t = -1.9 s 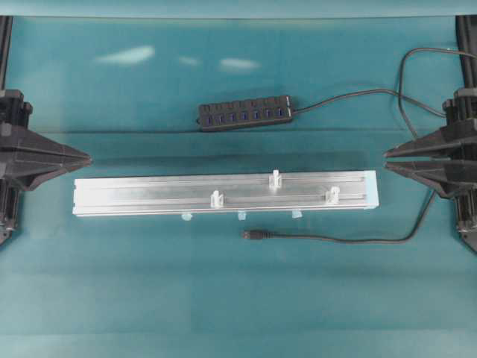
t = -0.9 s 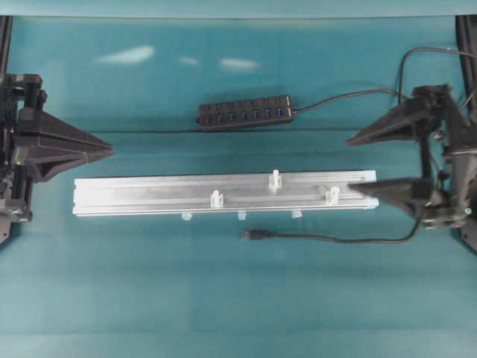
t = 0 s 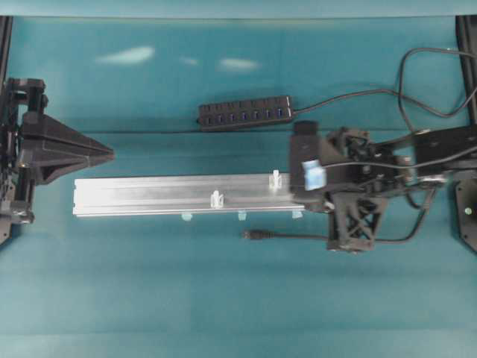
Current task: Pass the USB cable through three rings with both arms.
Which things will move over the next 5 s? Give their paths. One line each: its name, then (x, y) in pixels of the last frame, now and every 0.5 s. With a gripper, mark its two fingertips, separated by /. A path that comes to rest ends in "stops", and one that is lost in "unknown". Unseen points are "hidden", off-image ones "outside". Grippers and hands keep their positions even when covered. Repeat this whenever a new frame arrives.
robot's left gripper: (110, 150)/(109, 152) (109, 150)/(109, 151) (110, 147)/(110, 149) (110, 146)/(110, 147) (110, 143)/(110, 144) (111, 143)/(111, 144) (110, 142)/(110, 143) (111, 142)/(111, 144) (111, 140)/(111, 141) (111, 138)/(111, 139) (109, 134)/(109, 135)
robot's right gripper: (308, 205)/(308, 204) (291, 243)/(289, 201) (277, 247)/(275, 208) (274, 251)/(275, 214) (276, 252)/(277, 216) (275, 254)/(277, 218) (276, 248)/(277, 225) (277, 238)/(277, 231) (277, 239)/(277, 238) (276, 239)/(276, 238) (273, 210)/(273, 208)

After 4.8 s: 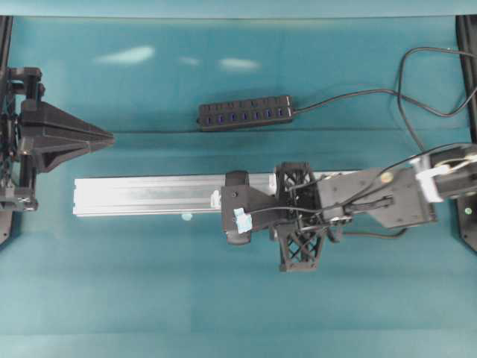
black USB cable: (388, 147) (395, 131) (408, 116) (420, 108) (424, 104) (425, 104) (424, 104) (422, 104) (419, 104) (417, 104) (415, 104)
robot's left gripper: (109, 135)/(109, 137) (106, 133)/(106, 134) (95, 132)/(95, 133) (94, 132)/(94, 133) (94, 132)/(94, 133) (95, 132)/(95, 134) (96, 133)/(96, 134) (103, 133)/(103, 134) (107, 133)/(107, 134) (144, 136)/(144, 138) (202, 120)/(207, 174)
robot's right gripper: (272, 227)/(272, 226) (289, 179)/(289, 178) (334, 154)/(334, 153) (392, 149)/(392, 148) (393, 169)/(393, 167) (389, 186)/(389, 185) (378, 195)/(377, 194) (370, 193)/(370, 192) (357, 196)/(357, 195) (346, 194)/(346, 193) (339, 192)/(339, 191)

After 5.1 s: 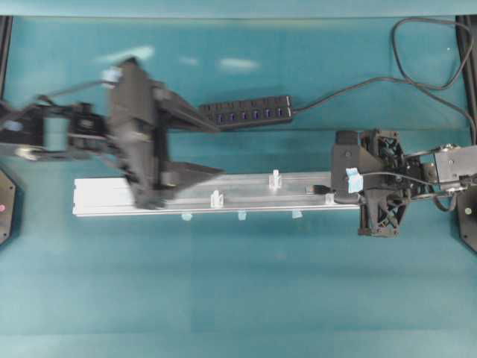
black USB cable: (414, 104) (414, 104) (414, 104) (414, 104) (414, 104) (414, 104) (414, 104) (414, 104) (411, 105) (405, 106) (403, 107)
robot's left gripper: (220, 125)/(226, 175) (287, 136)/(295, 182) (303, 171)/(308, 216) (317, 171)/(320, 215) (314, 174)/(316, 216) (318, 181)/(320, 207) (322, 188)/(323, 199) (320, 189)/(320, 199) (318, 188)/(318, 199) (314, 180)/(314, 192) (315, 178)/(314, 190)
robot's right gripper: (339, 192)/(339, 191) (339, 192)/(339, 192) (337, 193)/(337, 192) (338, 193)/(338, 192) (337, 193)/(337, 192) (336, 193)/(336, 192) (337, 193)/(337, 192) (339, 200)/(340, 186) (342, 211)/(347, 166) (333, 210)/(337, 166) (318, 205)/(321, 172)

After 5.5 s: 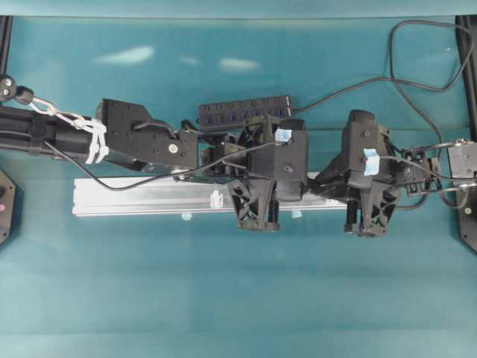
black USB cable: (402, 107) (401, 108) (399, 109) (397, 110) (396, 112) (394, 113) (391, 113) (390, 114) stops
robot's left gripper: (310, 179)/(310, 191) (306, 177)/(306, 189) (280, 152)/(282, 202) (236, 148)/(236, 197) (225, 143)/(226, 194) (225, 142)/(226, 193) (225, 142)/(226, 193) (236, 144)/(238, 192) (254, 152)/(257, 197) (263, 156)/(266, 200) (267, 166)/(268, 190)
robot's right gripper: (315, 189)/(315, 187) (311, 188)/(311, 186) (305, 184)/(306, 183) (311, 173)/(311, 172) (304, 179)/(304, 177) (304, 181)/(304, 179) (284, 179)/(284, 178) (279, 183)/(279, 181) stops

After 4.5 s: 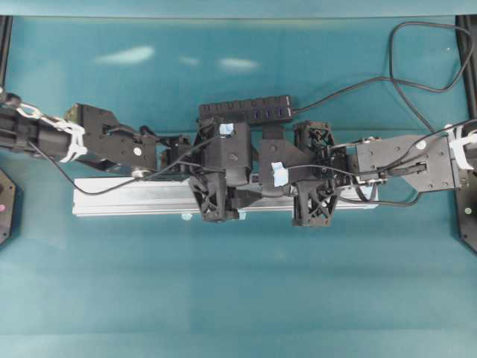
robot's left gripper: (263, 156)/(266, 200) (267, 165)/(269, 191) (267, 175)/(268, 185) (265, 176)/(265, 186) (257, 173)/(257, 184) (247, 173)/(247, 184) (249, 170)/(249, 182) (249, 171)/(249, 182) (248, 170)/(249, 182) (245, 161)/(247, 192) (219, 142)/(222, 187)
robot's right gripper: (276, 183)/(276, 182) (276, 183)/(276, 181) (276, 183)/(276, 181) (282, 201)/(284, 165) (282, 203)/(285, 156) (272, 200)/(275, 152) (258, 196)/(262, 147) (251, 179)/(252, 165) (251, 178)/(251, 177) (252, 179)/(252, 177) (253, 188)/(253, 187)

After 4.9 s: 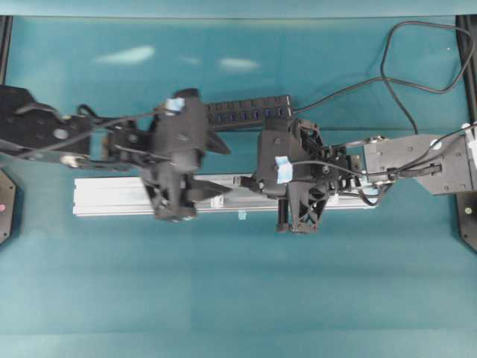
black USB cable: (379, 115) (379, 117) (377, 118) (375, 118) (372, 119) (369, 120) stops
robot's left gripper: (228, 147)/(230, 192) (182, 134)/(185, 180) (169, 131)/(171, 178) (160, 131)/(162, 178) (159, 131)/(161, 178) (159, 132)/(161, 179) (157, 157)/(159, 201) (187, 180)/(189, 220) (206, 184)/(208, 222) (210, 180)/(213, 217) (211, 193)/(212, 203)
robot's right gripper: (252, 186)/(252, 185) (251, 199)/(251, 198) (242, 199)/(242, 198) (241, 199)/(241, 198) (230, 198)/(230, 197) (221, 198)/(221, 196) (218, 198)/(218, 196) stops

